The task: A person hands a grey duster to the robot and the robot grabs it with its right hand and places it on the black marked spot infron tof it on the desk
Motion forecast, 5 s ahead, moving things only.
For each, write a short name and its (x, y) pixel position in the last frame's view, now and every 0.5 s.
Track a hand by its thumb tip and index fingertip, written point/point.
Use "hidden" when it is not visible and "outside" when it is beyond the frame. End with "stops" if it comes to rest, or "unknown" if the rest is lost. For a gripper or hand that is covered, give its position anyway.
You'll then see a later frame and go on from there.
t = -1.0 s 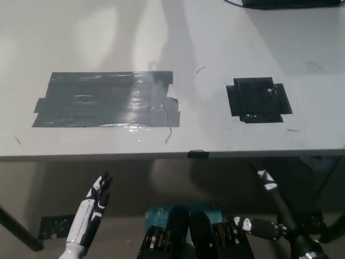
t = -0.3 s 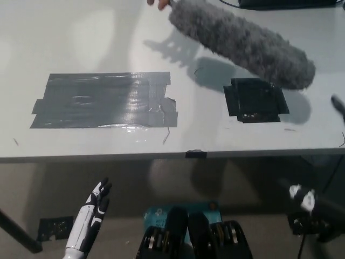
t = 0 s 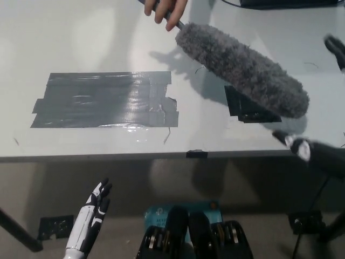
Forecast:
grey fluffy duster: (232, 63) (229, 63) (226, 61) (225, 56) (240, 41) (278, 22) (275, 51) (269, 72) (271, 96) stops
left robot hand: (108, 199)/(107, 179) (110, 196)/(109, 175) (114, 195)/(110, 173) (117, 195)/(111, 172) (116, 193)/(112, 170) (120, 190)/(114, 167) (123, 189)/(115, 165) (124, 187)/(117, 163) (125, 184)/(118, 158) (125, 181)/(118, 157) (123, 181)/(118, 158)
right robot hand: (273, 133)/(327, 38) (235, 103)/(257, 28) (212, 85)/(219, 22) (211, 72)/(219, 17) (230, 57)/(234, 5) (269, 40)/(274, 3) (271, 69)/(262, 29) (267, 83)/(256, 43) (263, 63)/(256, 14) outside (280, 100)/(276, 24)
human hand: (177, 16)/(168, 30) (175, 12)/(166, 25) (172, 9)/(163, 22) (170, 6)/(162, 18) (180, 0)/(171, 4) outside outside outside outside outside outside

